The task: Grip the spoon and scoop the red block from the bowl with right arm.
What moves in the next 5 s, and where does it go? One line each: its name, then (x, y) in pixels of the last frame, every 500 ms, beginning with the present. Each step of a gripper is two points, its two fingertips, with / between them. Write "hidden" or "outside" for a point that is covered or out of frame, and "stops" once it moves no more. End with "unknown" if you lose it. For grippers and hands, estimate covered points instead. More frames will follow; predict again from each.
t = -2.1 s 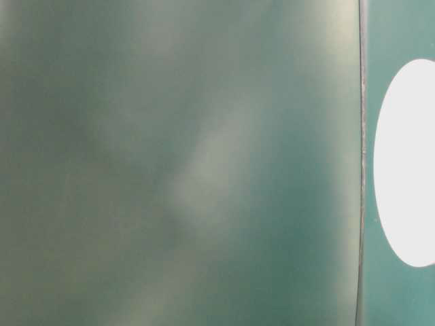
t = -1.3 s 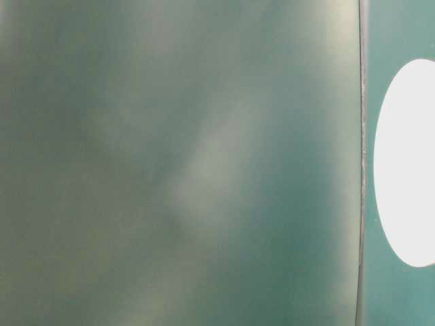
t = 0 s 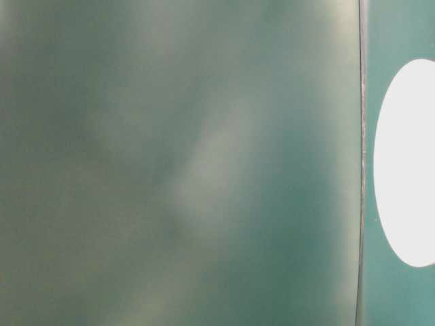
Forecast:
red plastic spoon: hidden hidden (248, 53) (217, 95) (237, 114) (289, 118) (330, 114) (356, 94) (400, 80) (407, 97) (408, 120)
black robot gripper: outside outside outside (176, 67)/(188, 65) (202, 74)/(212, 71) (244, 85)/(252, 81) (280, 90)/(286, 86) (306, 77)/(310, 74) (358, 70)/(360, 68) (373, 89)/(373, 87) (381, 113)/(381, 111)

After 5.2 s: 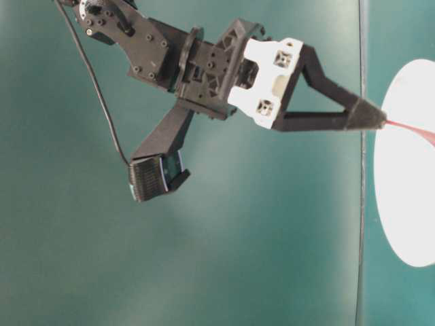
red plastic spoon: (409, 128) (410, 102) (407, 131) (400, 157) (401, 162) (380, 161) (327, 159) (282, 141) (256, 119) (239, 121) (219, 122)
small red-orange block: hidden hidden hidden (427, 219) (429, 218) (400, 225) (336, 216) (284, 192) (255, 171) (237, 173) (217, 174)
black robot gripper: (384, 122)/(383, 120) (394, 96)/(393, 94) (380, 119)/(379, 118) (367, 139)/(366, 138) (366, 144)/(365, 142) (345, 138)/(346, 135) (297, 127)/(302, 123) (255, 101)/(262, 98) (230, 74)/(238, 72) (215, 76)/(223, 73) (196, 77)/(205, 74)

